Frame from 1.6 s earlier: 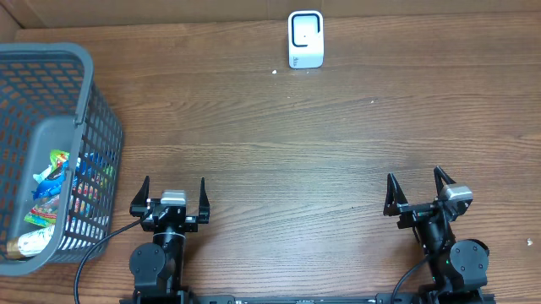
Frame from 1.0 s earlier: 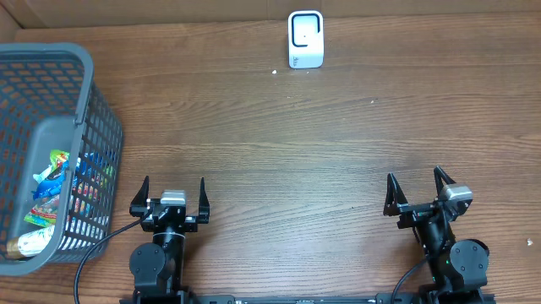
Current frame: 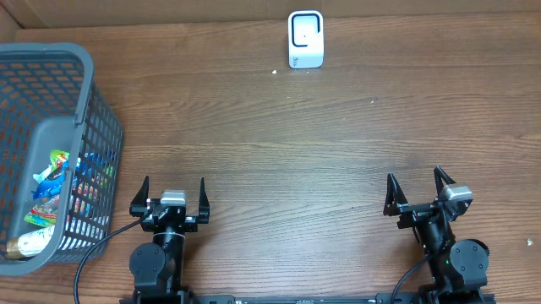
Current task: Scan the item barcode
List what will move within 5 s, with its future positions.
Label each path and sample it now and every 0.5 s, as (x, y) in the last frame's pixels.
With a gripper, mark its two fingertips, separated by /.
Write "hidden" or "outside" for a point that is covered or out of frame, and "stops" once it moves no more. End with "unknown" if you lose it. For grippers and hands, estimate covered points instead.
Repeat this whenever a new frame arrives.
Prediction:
robot's left gripper: (150, 177)/(197, 179) (150, 177)/(197, 179) (150, 177)/(197, 179) (150, 177)/(197, 179) (150, 177)/(197, 179) (149, 177)/(196, 179) (153, 177)/(200, 182) (130, 148)/(185, 153) (118, 85)/(178, 90) (44, 105)/(106, 84) outside/(1, 114)
robot's right gripper: (389, 175)/(433, 168) (389, 175)/(433, 168) (389, 175)/(433, 168) (389, 175)/(433, 168) (389, 175)/(433, 168) (387, 176)/(430, 168) (381, 178)/(421, 166) (384, 160)/(428, 142) (370, 127)/(410, 112) (363, 119)/(403, 106) (362, 126)/(401, 115)

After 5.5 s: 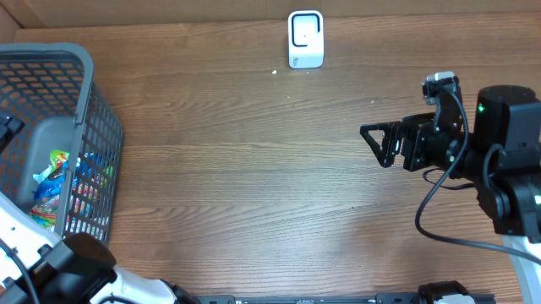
blue Oreo packet: (66, 176) (66, 176) (67, 174) (69, 166) (63, 147) (33, 102) (130, 107) (236, 116) (286, 131) (287, 150) (287, 155)
robot's left gripper: outside/(17, 129) (25, 181)/(54, 146) (48, 195)/(69, 165) (74, 180)/(75, 179) (50, 152)/(51, 150) (12, 109)/(13, 107) (76, 68)/(78, 67) (234, 91)/(235, 91) (257, 124)/(291, 119) (169, 73)/(213, 57) outside/(5, 133)

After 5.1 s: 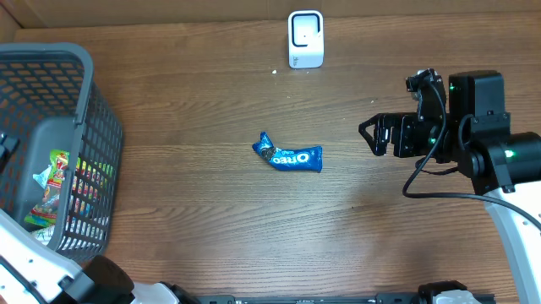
green Haribo bag: (66, 189) (66, 189) (65, 188) (55, 178) (28, 132) (62, 123) (140, 147) (219, 171) stops
robot's left gripper: outside/(7, 155) (31, 200)/(58, 162) (65, 206)/(87, 183) (76, 196)/(76, 196) (6, 133)/(6, 133) (117, 109)/(118, 109) (207, 140)/(207, 140) (215, 171)/(223, 170) (196, 141)/(229, 138) (158, 77)/(210, 77) (17, 109)/(72, 79)
robot's right gripper: (359, 130)/(399, 126) (359, 130)/(399, 126) (359, 130)/(399, 126) (359, 130)/(399, 126) (359, 130)/(399, 126) (359, 130)/(399, 126) (360, 134)/(399, 131) (360, 137)/(400, 135) stops

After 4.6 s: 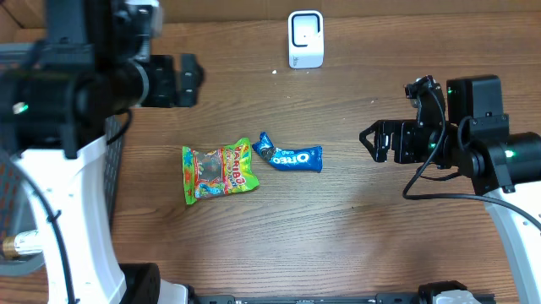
light teal packet: hidden (61, 181) (61, 181) (61, 181) (61, 180) (59, 175) (58, 170) (93, 152) (185, 114) (276, 77) (344, 130)
robot's left gripper: (138, 74)/(194, 73) (6, 115)/(60, 83) (6, 142)/(50, 105) (9, 192)/(46, 154) (49, 185)/(78, 159) (50, 188)/(79, 164) (64, 185)/(65, 185) (21, 129)/(21, 129) (85, 50)/(85, 49) (276, 82)/(276, 82) (339, 132)/(339, 132)
robot's right gripper: (360, 138)/(400, 136) (360, 140)/(400, 137) (360, 140)/(400, 138) (361, 140)/(400, 138) (361, 140)/(400, 138) (361, 140)/(400, 138) (360, 139)/(400, 137) (360, 138)/(400, 135) (360, 138)/(400, 135) (360, 138)/(400, 136) (409, 115)/(443, 134)

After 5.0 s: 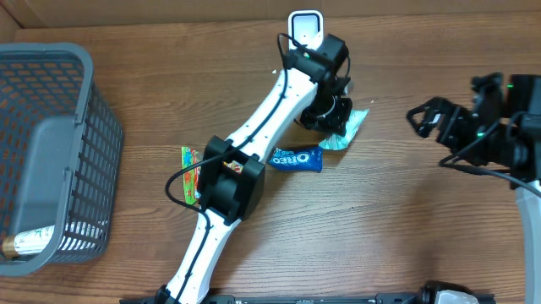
light teal packet: (344, 130) (347, 151) stops
robot's left gripper: (339, 132)/(339, 132) (331, 142)/(354, 148) (289, 68)/(314, 71) (148, 30)/(188, 27) (12, 125)/(44, 98) (37, 197)/(56, 169) (57, 246)/(67, 218) (47, 259)/(55, 228) (55, 259)/(60, 234) (63, 254)/(67, 234) (70, 245)/(70, 245)
robot's right gripper: (409, 115)/(443, 134) (428, 110)/(458, 135) stops

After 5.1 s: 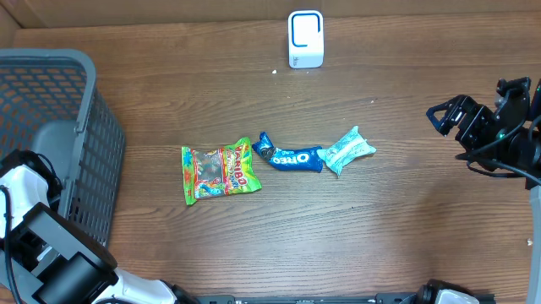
white tube with gold cap: (52, 244) hidden hidden hidden (52, 246) (52, 247) (52, 247) (42, 230) (18, 180) (37, 122) (88, 139)
robot's left gripper: (70, 244)/(70, 244) (72, 254)/(84, 228) (59, 259)/(72, 233) (67, 248)/(67, 248) (32, 210)/(32, 210) (15, 239)/(29, 209) (53, 265)/(66, 230) (57, 241)/(58, 241) outside (79, 59)/(80, 59) (166, 109)/(166, 109)

